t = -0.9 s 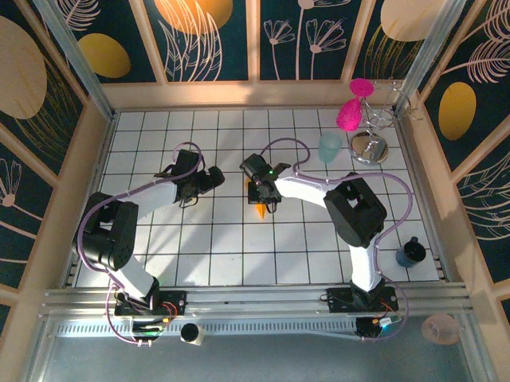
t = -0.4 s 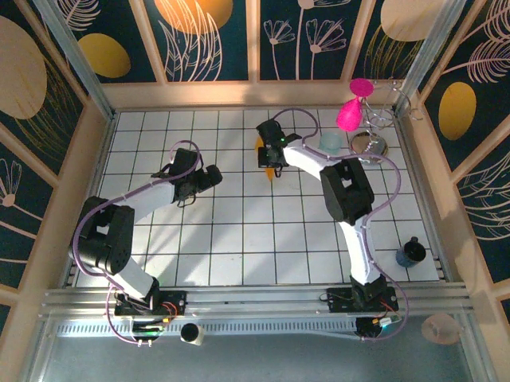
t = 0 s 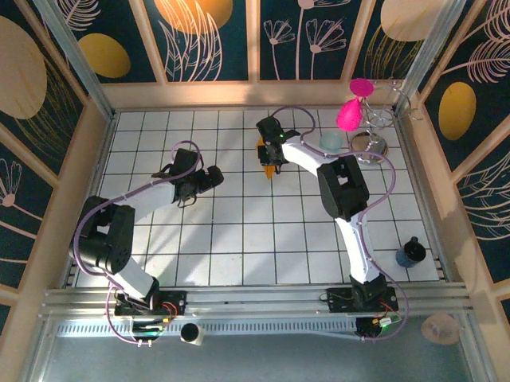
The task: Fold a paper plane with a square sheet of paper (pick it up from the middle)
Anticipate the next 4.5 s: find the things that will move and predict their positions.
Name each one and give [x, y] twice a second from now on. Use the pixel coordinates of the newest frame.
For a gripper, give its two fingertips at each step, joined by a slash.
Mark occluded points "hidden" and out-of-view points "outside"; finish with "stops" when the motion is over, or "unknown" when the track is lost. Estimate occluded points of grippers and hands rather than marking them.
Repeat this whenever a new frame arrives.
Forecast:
robot's left gripper: [194, 189]/[216, 178] [196, 190]/[218, 178] [197, 190]/[219, 178] [190, 168]/[213, 156] [157, 157]/[182, 144] [122, 188]/[150, 173] [128, 178]/[156, 169] [134, 178]/[162, 172] [134, 175]/[162, 170] [138, 173]/[167, 170]
robot's right gripper: [266, 159]/[272, 159] [266, 162]/[273, 162] [266, 160]/[275, 159] [266, 154]/[278, 153] [299, 131]/[319, 134] [360, 164]/[386, 179] [356, 175]/[383, 186] [350, 171]/[378, 178] stops

